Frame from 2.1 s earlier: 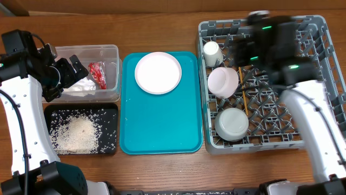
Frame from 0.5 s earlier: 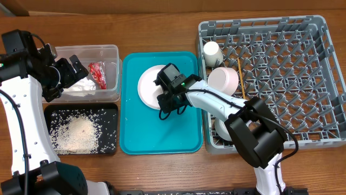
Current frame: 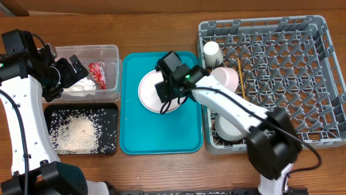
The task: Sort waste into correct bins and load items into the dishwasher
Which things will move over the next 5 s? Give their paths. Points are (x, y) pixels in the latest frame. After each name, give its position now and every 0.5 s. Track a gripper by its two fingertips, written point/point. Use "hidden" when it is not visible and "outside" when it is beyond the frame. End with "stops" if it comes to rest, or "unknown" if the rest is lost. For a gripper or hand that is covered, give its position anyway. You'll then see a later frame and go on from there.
pale pink plate: (161, 90) (161, 90) (161, 90) (161, 90) (162, 90) (162, 90) (163, 90) (163, 90) (156, 98) (148, 108) (148, 108)
robot's right gripper: (158, 94)/(172, 88) (170, 86)/(181, 81) (174, 84)/(179, 82) (146, 102)/(147, 102) (151, 99)/(152, 99) (142, 111)/(146, 110) (137, 113)/(145, 107) (138, 110)/(149, 103) (133, 123)/(140, 118) (129, 129)/(137, 123) (155, 96)/(167, 89)

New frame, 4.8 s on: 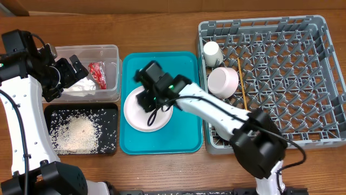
pale pink plate: (148, 108) (148, 108) (148, 108) (148, 108) (150, 107) (161, 89) (214, 23) (269, 27) (264, 40) (260, 47) (257, 53)
robot's right gripper: (141, 104)/(152, 97) (164, 95)/(176, 89) (166, 96)/(175, 92) (168, 99)/(173, 97) (169, 98)/(170, 98) (176, 89)/(176, 89) (237, 28)/(237, 28) (286, 30)/(286, 30) (279, 41)/(279, 41) (275, 47)/(276, 47) (273, 52)/(273, 52)

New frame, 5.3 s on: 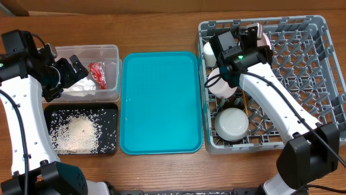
pale pink plate: (255, 56) (251, 63) (249, 67) stops
robot's right gripper: (271, 56)/(271, 56) (268, 55)/(274, 54) (256, 53)/(274, 52) (224, 51)/(253, 48) (194, 64)/(220, 58) (193, 65)/(219, 58) (193, 64)/(220, 58) (215, 46)/(250, 39) (270, 68)/(313, 61) (301, 105)/(345, 107) (285, 110)/(319, 114)

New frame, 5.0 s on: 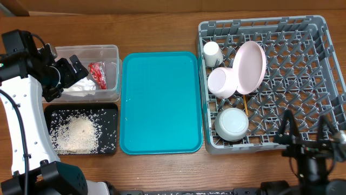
robot's left gripper: (64, 89)/(88, 72) (65, 89)/(88, 72) (65, 89)/(88, 72) (65, 89)/(88, 72) (65, 89)/(88, 72) (65, 89)/(88, 72) (65, 89)/(88, 72) (83, 81)/(110, 69) (98, 80)/(129, 75) (91, 100)/(125, 98) (101, 112)/(131, 112)
robot's right gripper: (285, 110)/(319, 114) (271, 102)/(295, 106) (259, 107)/(284, 111) (251, 110)/(279, 109) stops

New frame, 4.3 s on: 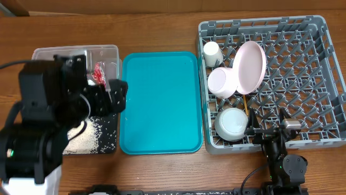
robot's left gripper: (93, 89)/(126, 86) (98, 120)/(129, 119) (101, 100)/(131, 104) (92, 101)/(122, 102) (89, 110)/(118, 107) (88, 117)/(116, 112) (88, 117)/(116, 112) (88, 117)/(116, 112) (88, 117)/(116, 112) (92, 120)/(119, 115) (90, 116)/(119, 113)

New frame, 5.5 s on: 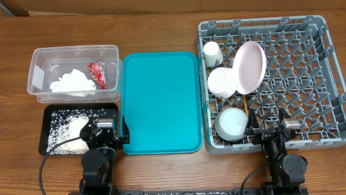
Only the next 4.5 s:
robot's left gripper: (94, 117)/(122, 117) (90, 115)/(120, 114) (89, 114)/(119, 113) (82, 116)/(112, 113) (79, 112)/(111, 109) (84, 116)/(115, 114) stops

